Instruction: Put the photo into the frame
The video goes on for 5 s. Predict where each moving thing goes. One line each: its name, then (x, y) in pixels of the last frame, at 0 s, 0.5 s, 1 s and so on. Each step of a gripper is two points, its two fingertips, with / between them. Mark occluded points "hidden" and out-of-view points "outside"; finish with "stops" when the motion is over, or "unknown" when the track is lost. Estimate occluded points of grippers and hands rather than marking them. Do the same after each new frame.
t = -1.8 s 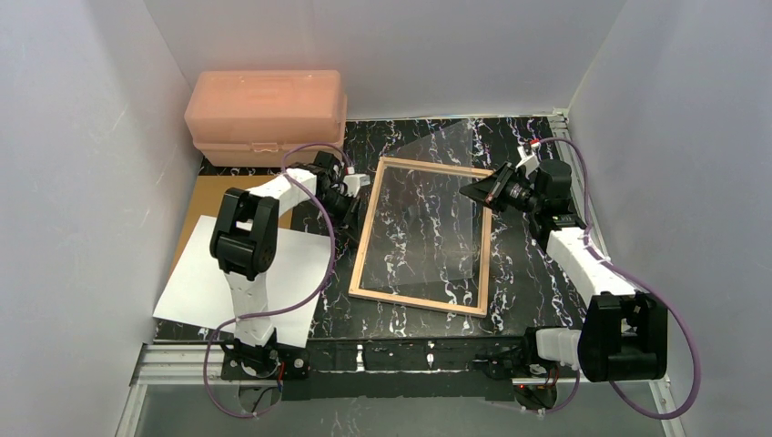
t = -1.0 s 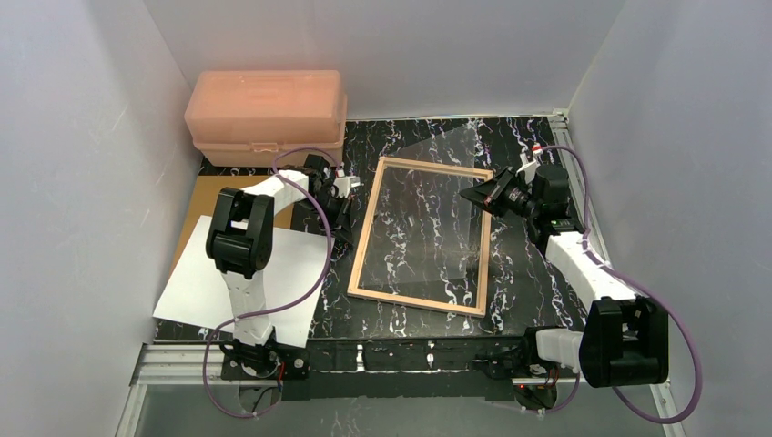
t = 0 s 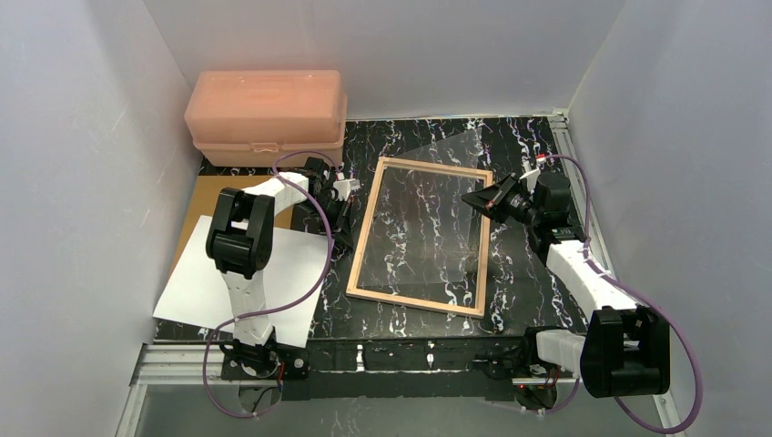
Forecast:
robot's right gripper: (463, 196)/(463, 196) (463, 198)/(463, 198) (463, 197)/(463, 197) (466, 200)/(466, 200) (468, 203)/(468, 203) (468, 208)/(468, 208) (470, 212)/(470, 212) (467, 206)/(467, 206) (468, 213)/(468, 213) (468, 214)/(468, 214) (464, 206)/(464, 206)

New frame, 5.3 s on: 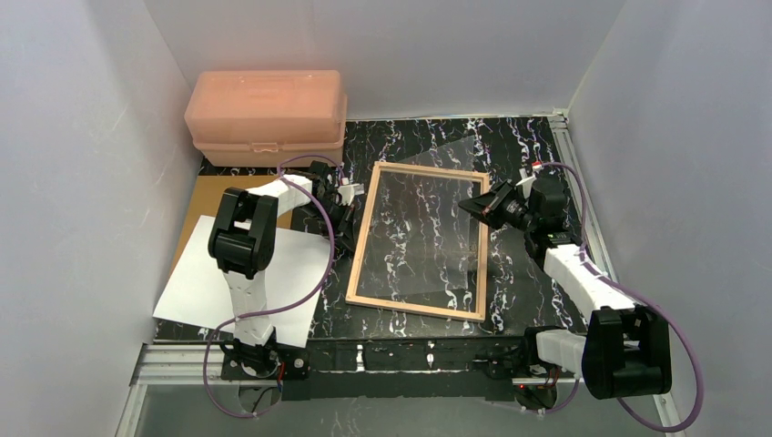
clear plastic sheet: (421, 222) (420, 221) (419, 219) (418, 220) (417, 221) (419, 226) (421, 233) (421, 234) stops
robot's right gripper: (460, 203)/(460, 203) (456, 198)/(456, 198) (455, 198)/(455, 198) (458, 200)/(458, 200) (457, 204)/(457, 204) (459, 209)/(459, 209) (447, 229)/(457, 233) (437, 231)/(464, 237) (442, 236)/(473, 240) (447, 237)/(479, 240) (449, 236)/(481, 239)

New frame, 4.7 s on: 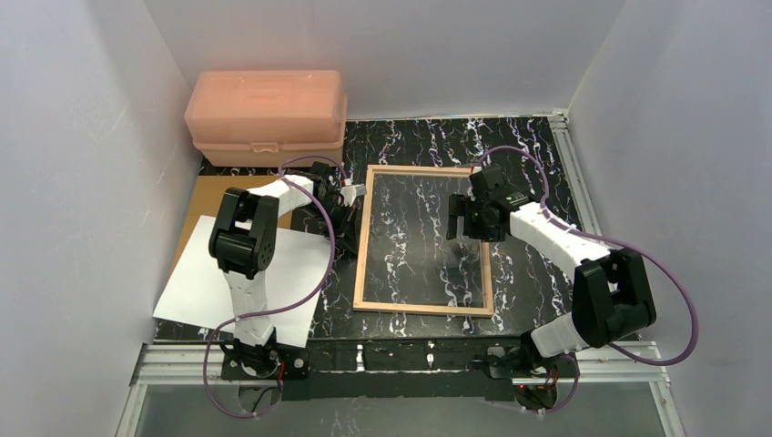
robot's right gripper: (448, 236)/(480, 239) (451, 239)/(483, 242) (454, 237)/(486, 240) (453, 237)/(485, 239) (465, 258)/(493, 266) (466, 279)/(493, 288) (464, 279)/(491, 288) stops

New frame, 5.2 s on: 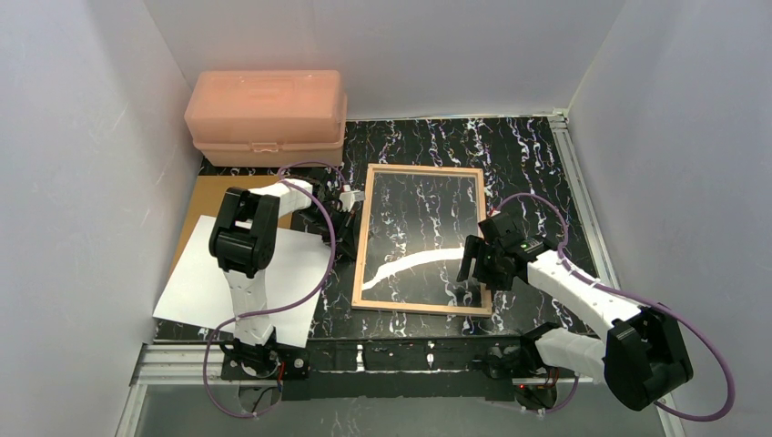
robot's right gripper: (458, 278)/(486, 286) (457, 278)/(485, 286) (456, 280)/(484, 287) (455, 281)/(483, 287) (454, 286)/(483, 288) (454, 288)/(484, 289) (454, 290)/(484, 288) (454, 291)/(483, 287) (449, 289)/(477, 285) (415, 261)/(442, 262) (453, 230)/(481, 235)

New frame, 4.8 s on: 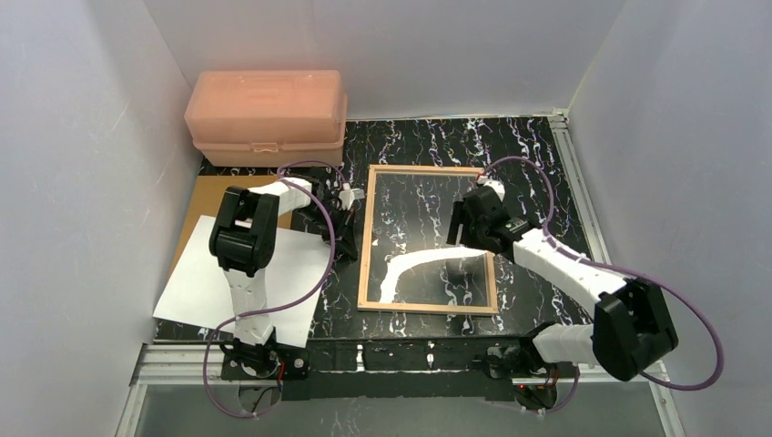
wooden picture frame: (427, 238) (427, 238) (427, 238) (427, 238) (425, 236) (423, 233) (419, 224) (404, 213) (393, 209) (385, 207) (377, 204)
clear plastic sheet: (427, 238) (427, 238) (427, 238) (427, 238) (425, 236) (423, 233) (419, 224) (404, 213) (393, 209) (385, 207) (377, 204)
robot's right gripper: (450, 237)/(478, 242) (451, 227)/(478, 232) (448, 221)/(474, 226) (461, 202)/(491, 211) (470, 234)/(497, 248) (467, 226)/(489, 242) (469, 198)/(484, 214) (447, 176)/(454, 185) (425, 179)/(429, 187) (410, 175)/(415, 184) (390, 169)/(391, 176)

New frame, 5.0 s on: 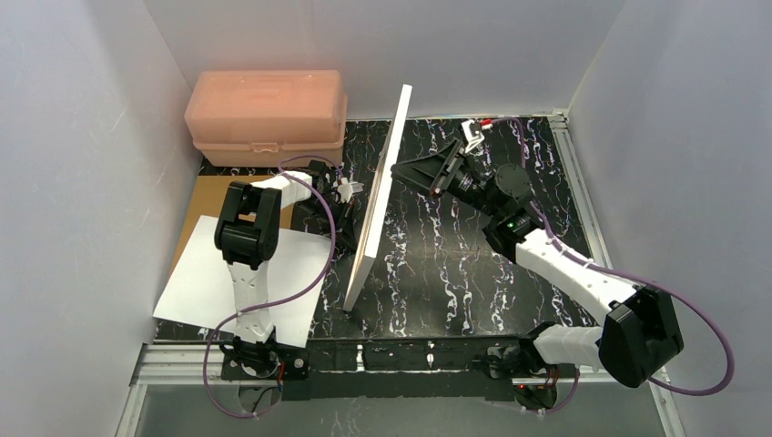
wooden picture frame: (376, 204) (359, 202) (362, 202) (382, 205) (407, 220) (417, 237) (421, 247) (423, 251) stops
clear plastic sheet: (376, 204) (361, 203) (363, 203) (377, 208) (392, 224) (400, 241) (401, 247) (400, 248) (398, 247) (392, 247) (392, 247)
robot's left gripper: (358, 249)/(358, 249) (360, 238)/(360, 238) (363, 182)/(363, 182) (378, 197)/(378, 197) (373, 214)/(373, 214) (356, 249)/(356, 249) (358, 249)/(358, 249) (359, 250)/(359, 250) (358, 234)/(359, 234) (338, 234)/(340, 234) (338, 246)/(339, 246)
robot's right gripper: (390, 169)/(391, 176) (379, 210)/(391, 226) (379, 189)/(392, 203) (394, 166)/(408, 182) (419, 180)/(434, 198) (452, 231)/(465, 241) (468, 249)/(491, 261) (466, 242)/(492, 255) (451, 262)/(476, 276) (448, 250)/(473, 265) (443, 254)/(467, 271)

